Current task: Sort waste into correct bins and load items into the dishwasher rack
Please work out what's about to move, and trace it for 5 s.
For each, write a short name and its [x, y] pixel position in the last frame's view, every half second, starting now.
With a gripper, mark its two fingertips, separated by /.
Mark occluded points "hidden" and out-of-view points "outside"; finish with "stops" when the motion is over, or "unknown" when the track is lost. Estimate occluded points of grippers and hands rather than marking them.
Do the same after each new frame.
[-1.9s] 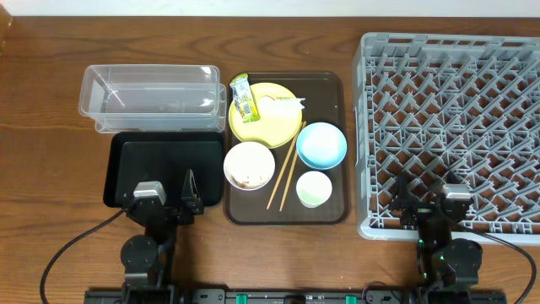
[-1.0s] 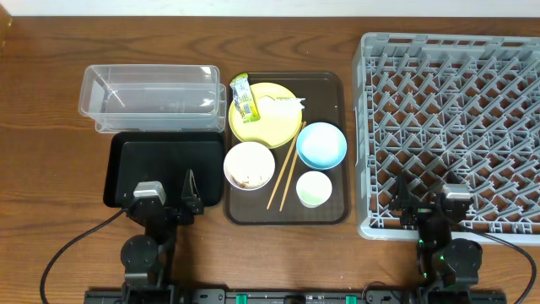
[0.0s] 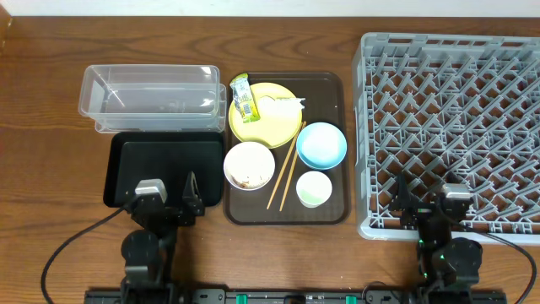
green snack wrapper: [245, 98] [245, 98] [245, 98] [245, 98] hidden hidden [243, 100] hidden hidden [183, 100] [183, 100]
robot's left gripper: [146, 179]/[189, 176] [147, 170]/[190, 165] [163, 127]/[204, 123] [214, 86]/[254, 88] [238, 103]/[271, 104] [242, 114]/[263, 113] [251, 106]/[252, 106] [201, 83]/[202, 82] [203, 80]/[226, 74] [242, 78]/[274, 100] [262, 83]/[287, 106]
robot's right gripper: [401, 173]/[447, 174] [407, 160]/[454, 164] [398, 148]/[443, 151] [395, 146]/[440, 148] stops

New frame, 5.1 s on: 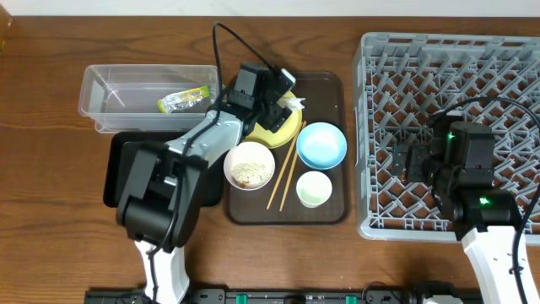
crumpled white napkin: [281, 106] [289, 104] [253, 79] hidden hidden [153, 119] stops
pale pink bowl: [249, 165] [249, 165] [249, 165] [249, 165] [249, 165] [249, 165] [249, 165] [249, 165] [237, 163] [222, 161] [207, 158]
rice scraps: [249, 173] [249, 173] [249, 173] [249, 173] [249, 173] [249, 173] hidden hidden hidden hidden [191, 173]
robot's left gripper: [262, 86]/[286, 109] [274, 108]/[276, 109] [254, 100]/[255, 100] [163, 94]/[174, 87] [185, 100]/[201, 92] [261, 151]/[278, 152] [268, 168]/[284, 171] [273, 170]/[279, 171] [272, 177]/[273, 177] [245, 155]/[246, 155] [207, 148]/[208, 148]

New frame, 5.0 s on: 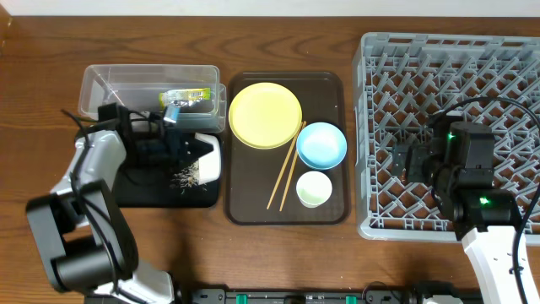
pale pink bowl: [207, 158] [189, 148] [177, 151] [177, 142] [206, 150] [247, 167] [254, 167] hidden [256, 167] stops
pale green cup: [314, 189] [314, 189] [314, 189] [314, 189] [314, 189] [314, 189] [314, 189] [314, 189] [310, 191] [310, 135] [315, 123]
robot's left gripper: [207, 148]/[208, 148] [177, 135]/[177, 134] [162, 134]/[162, 133] [160, 130]/[159, 129] [216, 135]/[217, 135] [281, 175]/[282, 175] [274, 169]/[290, 176] [298, 170]/[313, 180] [306, 189]/[307, 189] [301, 132]/[302, 132] [314, 118]/[314, 117]
robot's right gripper: [395, 146]/[440, 149] [395, 146]/[440, 149] [395, 146]/[440, 149] [395, 146]/[440, 149] [395, 146]/[440, 149] [395, 146]/[440, 149] [395, 146]/[440, 149] [395, 146]/[440, 149] [395, 146]/[440, 149] [378, 144]/[419, 140] [340, 152]/[360, 129]

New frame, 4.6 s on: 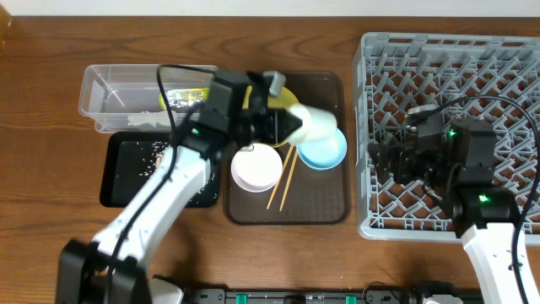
pale green cup: [310, 124] [317, 123] [323, 122] [327, 123] [330, 126] [358, 125] [406, 130] [449, 155] [437, 162] stops
robot's left gripper: [303, 119]/[303, 119] [315, 121]/[315, 121] [319, 129]/[319, 129] [323, 133]/[323, 133] [326, 136]/[327, 135] [301, 132]/[308, 128] [231, 134]/[248, 133] [212, 131]/[231, 130] [211, 132]/[230, 131] [199, 146]/[223, 144] [183, 153]/[209, 148]
robot's right gripper: [368, 148]/[403, 140] [338, 148]/[355, 121] [331, 145]/[340, 109] [330, 144]/[337, 112] [328, 142]/[333, 118] [341, 138]/[353, 126] [404, 137]/[429, 137] [441, 153]/[469, 157] [427, 161]/[453, 164] [414, 131]/[453, 138] [336, 108]/[364, 95]

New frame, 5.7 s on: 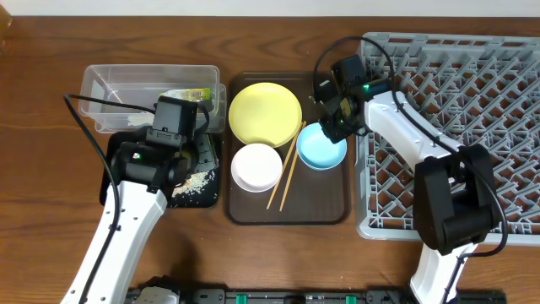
pale pink bowl: [256, 167] [256, 167] [256, 167] [256, 167] [256, 167] [256, 167] [256, 167] [256, 167] [256, 167] [318, 120] [394, 61]
light blue bowl: [321, 145] [321, 149] [327, 126] [395, 38] [411, 47] [409, 55] hidden hidden [381, 86] stops
robot's left gripper: [181, 153]/[209, 147] [181, 153]/[209, 147] [181, 153]/[209, 147] [181, 153]/[209, 147] [181, 153]/[209, 147] [181, 153]/[209, 147] [181, 153]/[209, 147] [168, 159]/[197, 152] [142, 166]/[169, 153] stops
robot's right gripper: [327, 133]/[336, 128] [340, 139]/[340, 139] [350, 109]/[350, 109] [437, 30]/[437, 30] [436, 40]/[436, 40] [420, 51]/[420, 51] [402, 87]/[409, 85] [347, 85]/[370, 82] [277, 148]/[293, 142] [284, 160]/[284, 160] [393, 58]/[393, 58]

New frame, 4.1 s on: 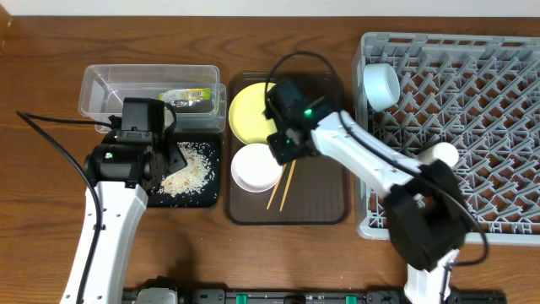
pale pink bowl: [256, 167] [333, 108] [410, 49] [452, 22] [444, 43] [435, 64] [428, 74] stops
wooden chopstick: [293, 166] [293, 166] [293, 166] [294, 166] [294, 166] [294, 166] [294, 166] [294, 166] [294, 166] [297, 167] [307, 168]
robot's right gripper: [275, 156]/[288, 151] [292, 153]/[292, 153] [422, 44]/[422, 44] [494, 36]/[494, 36] [483, 55]/[483, 55] [459, 67]/[461, 66] [411, 77]/[440, 74] [314, 109]/[335, 105] [294, 158]/[309, 157] [294, 163]/[308, 163] [304, 165]/[304, 165]

